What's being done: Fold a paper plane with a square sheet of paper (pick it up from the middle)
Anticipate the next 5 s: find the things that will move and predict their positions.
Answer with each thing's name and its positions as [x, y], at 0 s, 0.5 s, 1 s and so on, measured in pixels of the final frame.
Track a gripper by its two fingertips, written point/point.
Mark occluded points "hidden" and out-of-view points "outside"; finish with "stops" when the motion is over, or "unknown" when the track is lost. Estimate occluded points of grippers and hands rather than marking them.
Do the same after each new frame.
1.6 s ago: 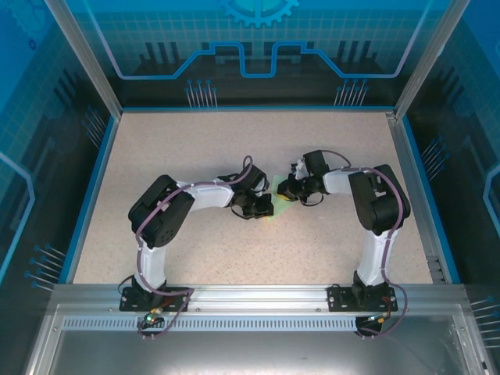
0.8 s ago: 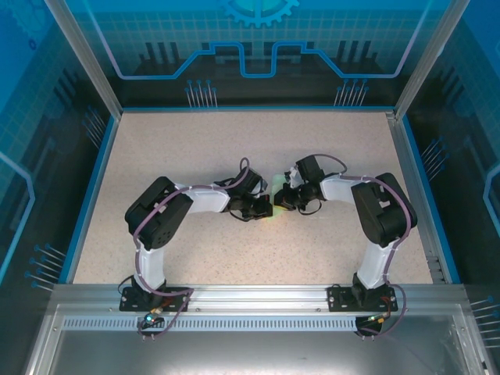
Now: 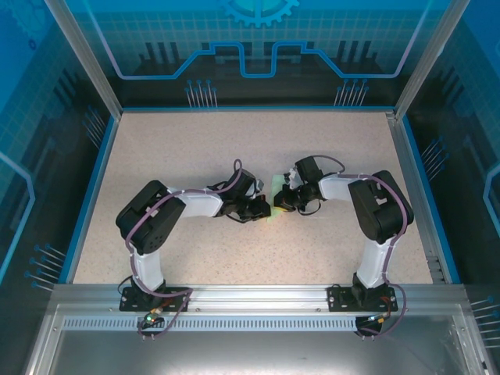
robot's left gripper: [269, 215]/[270, 215] [268, 218]/[268, 218] [268, 218]/[268, 218] [267, 219]/[267, 219] [267, 219]/[267, 219] [279, 197]/[280, 197] [275, 203]/[275, 203] [274, 203]/[274, 203] [274, 203]/[274, 203] [266, 188]/[275, 185] [247, 190]/[261, 184]
robot's right gripper: [274, 207]/[274, 207] [271, 208]/[271, 209] [274, 204]/[274, 204] [281, 188]/[281, 188] [286, 179]/[286, 179] [286, 185]/[287, 185] [284, 187]/[284, 188] [279, 190]/[280, 190] [297, 172]/[297, 172] [291, 175]/[300, 181] [276, 188]/[284, 192]

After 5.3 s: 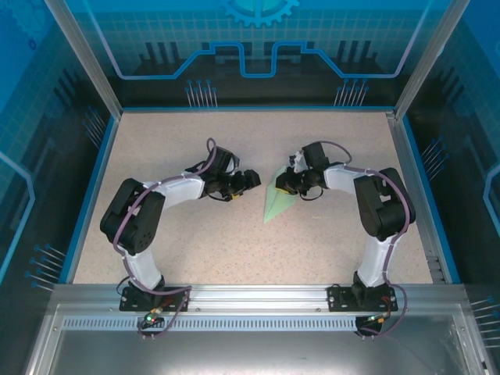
green folded paper: [279, 195] [270, 172] [264, 161] [265, 162] [252, 167] [236, 167] [242, 180] [244, 184] [244, 184] [247, 185] [253, 186]
robot's left gripper: [242, 193]/[258, 184] [240, 181]/[257, 170] [253, 174]/[262, 162] [258, 166]/[260, 163] [248, 171]/[249, 170] [227, 170]/[229, 171] [238, 187]/[246, 189] [219, 179]/[241, 173] [181, 197]/[202, 182] [183, 195]/[202, 179] [192, 193]/[211, 178]
robot's right gripper: [275, 187]/[276, 188] [270, 163]/[270, 163] [266, 154]/[266, 155] [265, 157]/[266, 158] [277, 160]/[286, 168] [292, 165]/[309, 174] [298, 170]/[316, 179] [274, 174]/[293, 180] [218, 192]/[235, 194] [225, 201]/[241, 201] [250, 205]/[263, 202]

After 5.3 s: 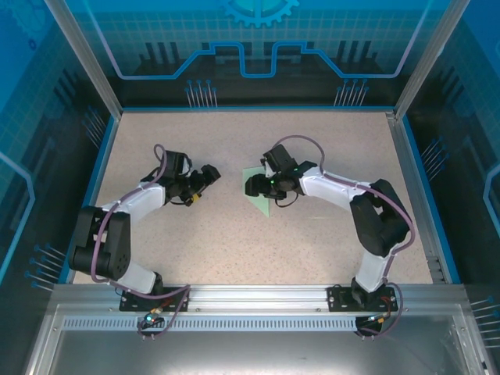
green folded paper: [257, 187] [258, 190] [261, 193] [263, 195] stops
robot's left gripper: [201, 194]/[218, 178] [207, 194]/[223, 178] [212, 197]/[228, 181] [222, 202]/[238, 186] [236, 202]/[249, 189] [250, 205]/[260, 194] [252, 207]/[261, 198] [256, 201]/[259, 198] [258, 198]/[258, 198] stops
robot's right gripper: [249, 192]/[264, 194] [247, 195]/[261, 199] [262, 204]/[275, 203] [258, 194]/[271, 195] [265, 196]/[276, 199] [266, 195]/[275, 199] [266, 196]/[275, 199] [267, 196]/[275, 199] [273, 188]/[284, 187] [266, 206]/[276, 196] [261, 206]/[267, 198]

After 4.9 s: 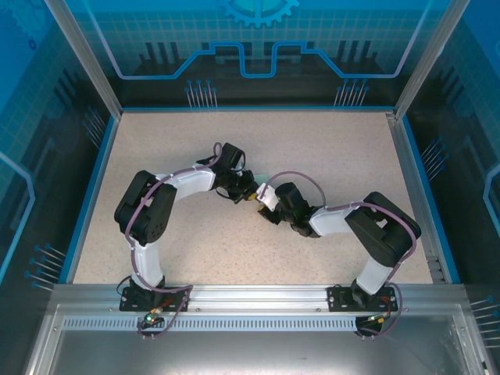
green folded paper: [266, 194] [263, 193] [260, 191] [260, 191] [259, 191] stops
robot's left gripper: [259, 195]/[259, 195] [256, 196]/[256, 196] [243, 187]/[250, 181] [232, 184]/[241, 176] [239, 186]/[248, 178] [240, 188]/[248, 181] [242, 190]/[249, 184] [246, 189]/[252, 184] [247, 191]/[251, 187] stops
robot's right gripper: [261, 207]/[268, 198] [261, 203]/[265, 198] [260, 199]/[260, 199] [264, 197]/[264, 197] [261, 194]/[261, 194] [258, 195]/[258, 195] stops

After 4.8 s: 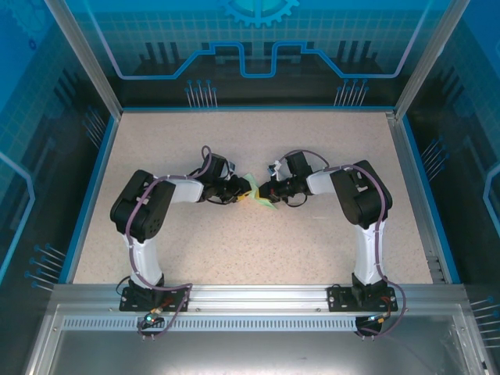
robot's right gripper: [256, 198]/[256, 198] [256, 198]/[256, 198] [259, 198]/[262, 199] [264, 204]/[265, 204] [264, 205]/[266, 206] [267, 209]/[269, 210] [268, 210]/[270, 211] [270, 211]/[271, 211] [270, 214]/[271, 215] [272, 217]/[273, 217] [274, 208]/[278, 209]

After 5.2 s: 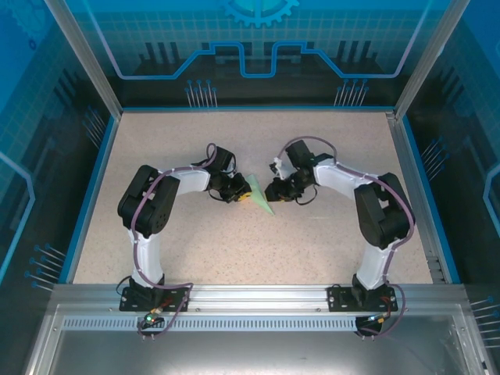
robot's right gripper: [266, 200]/[270, 201] [255, 206]/[258, 206] [257, 209]/[260, 210] [259, 211]/[261, 211] [263, 216]/[264, 216] [270, 225]/[271, 225] [262, 199]/[263, 199] [263, 208]/[264, 208] [256, 203]/[256, 203] [263, 211]/[263, 211] [266, 212]/[266, 212]

